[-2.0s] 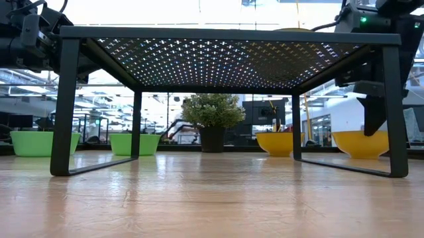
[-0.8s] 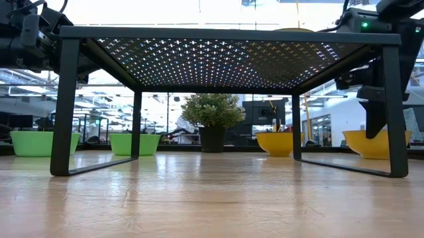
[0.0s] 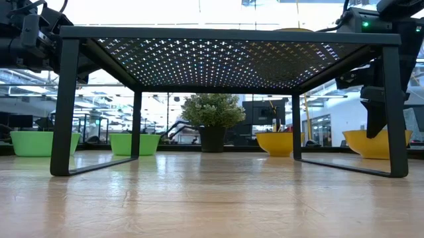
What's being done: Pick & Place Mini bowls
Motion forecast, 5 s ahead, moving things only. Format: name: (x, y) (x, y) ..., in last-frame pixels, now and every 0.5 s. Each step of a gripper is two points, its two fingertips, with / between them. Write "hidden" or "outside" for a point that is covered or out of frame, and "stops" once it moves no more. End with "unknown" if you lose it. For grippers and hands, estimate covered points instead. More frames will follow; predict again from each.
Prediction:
yellow bowl: (376, 144) (376, 144) (365, 140) (354, 138) (348, 130) (335, 124) (320, 112) hidden hidden hidden (260, 39)
yellow bowl: (286, 51) (286, 51) (286, 51) (286, 51) (286, 51) (286, 51) (286, 51) (284, 50) (281, 50) stops
robot's right gripper: (359, 139)/(359, 139) (358, 139)/(358, 139) (347, 132)/(347, 132) (336, 128)/(336, 128) (329, 119)/(330, 119) (321, 115)/(321, 115) (306, 104)/(306, 104) (285, 85)/(285, 85) (285, 82)/(285, 82) (281, 64)/(281, 64) (265, 32)/(265, 32)

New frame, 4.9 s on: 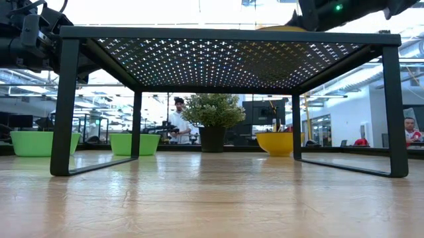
yellow bowl: (261, 45) (255, 16) (260, 2) hidden (247, 0) (251, 0) (252, 4) (253, 10) (258, 9) (265, 8) (270, 13)
robot's right gripper: (267, 39)/(267, 39) (263, 12)/(263, 12) outside outside outside outside outside (258, 0)/(258, 0) outside outside (276, 9)/(276, 9)

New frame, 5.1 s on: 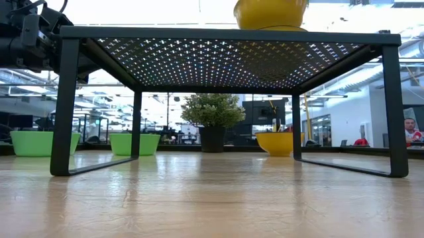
yellow bowl: (271, 15) (271, 15) (272, 15) (272, 19) (273, 24) (272, 25) (272, 24) (273, 30) (274, 34) stops
robot's right gripper: (276, 10)/(276, 10) (275, 9)/(275, 9) (276, 9)/(276, 9) (276, 9)/(276, 9) (278, 24)/(278, 24) (277, 24)/(277, 24) (276, 23)/(276, 23) (278, 33)/(278, 33) stops

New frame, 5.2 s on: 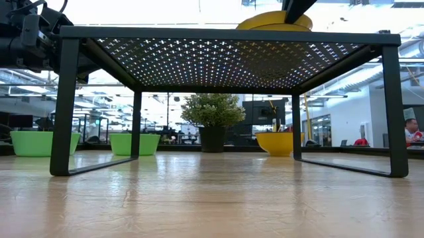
robot's right gripper: (281, 35)/(278, 35) (278, 11)/(272, 15) outside (281, 23)/(281, 25) (285, 42)/(289, 43) (296, 61)/(300, 61) (300, 72)/(305, 74) (303, 100)/(309, 102) (286, 112)/(293, 115) (290, 131)/(297, 132) (287, 136)/(294, 137)

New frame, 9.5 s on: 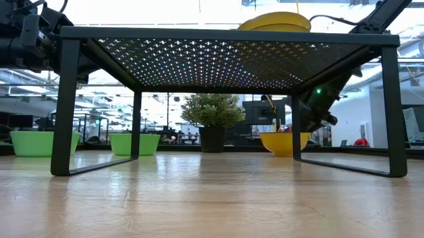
yellow bowl with patterned interior: (284, 143) (282, 143) (280, 143) (279, 143) (278, 142) (273, 137) (268, 132) (261, 120) (264, 103) (277, 84) hidden
robot's right gripper: (289, 139)/(290, 139) (289, 139)/(290, 139) (289, 139)/(290, 139) (285, 137)/(285, 137) (281, 133)/(282, 133) (277, 128)/(277, 128) (272, 122)/(272, 123) (265, 113)/(266, 113) (270, 96)/(271, 96) (282, 79)/(283, 80) (290, 69)/(290, 69)

